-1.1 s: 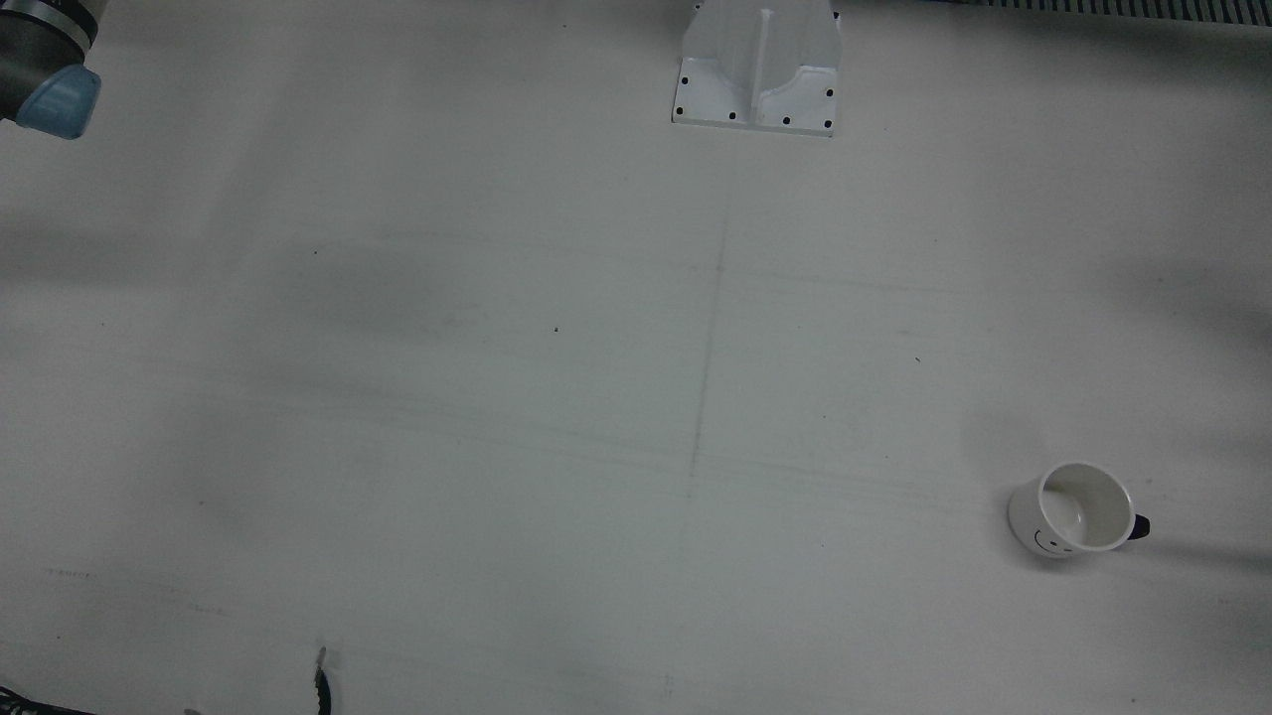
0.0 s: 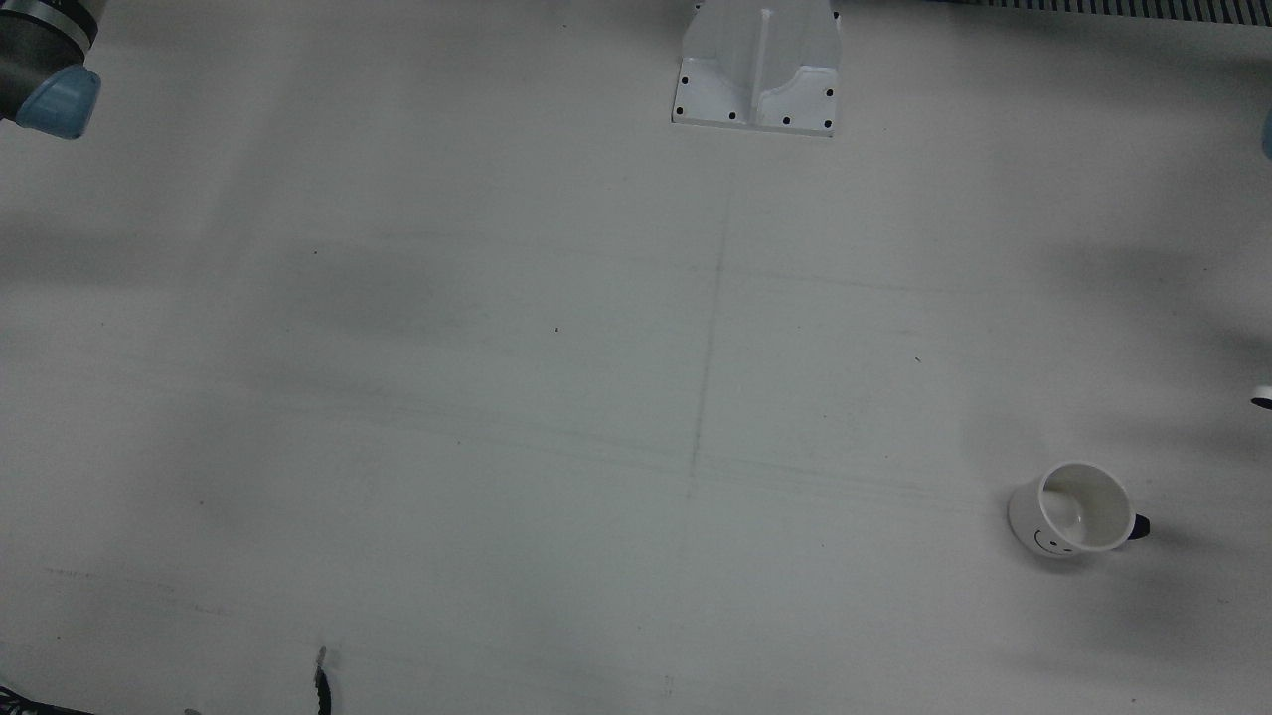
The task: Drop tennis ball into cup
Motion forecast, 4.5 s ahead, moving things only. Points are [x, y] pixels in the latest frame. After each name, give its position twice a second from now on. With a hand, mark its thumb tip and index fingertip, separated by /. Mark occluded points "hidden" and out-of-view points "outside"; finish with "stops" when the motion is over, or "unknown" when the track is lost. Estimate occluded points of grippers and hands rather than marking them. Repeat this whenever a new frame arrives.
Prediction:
yellow tennis ball: hidden hidden [1244, 467] [1189, 481] [1149, 490] [1138, 488] [1112, 482] [1096, 486] [1085, 493] [1074, 500]
five-fingered robot hand: [1254, 399]/[1270, 554] [1201, 398]/[1217, 553] [1149, 402]/[1163, 555] [1101, 417]/[1109, 564] [1066, 427]/[1070, 570] [1057, 426]/[1059, 569] [1043, 419]/[1037, 556] outside outside outside

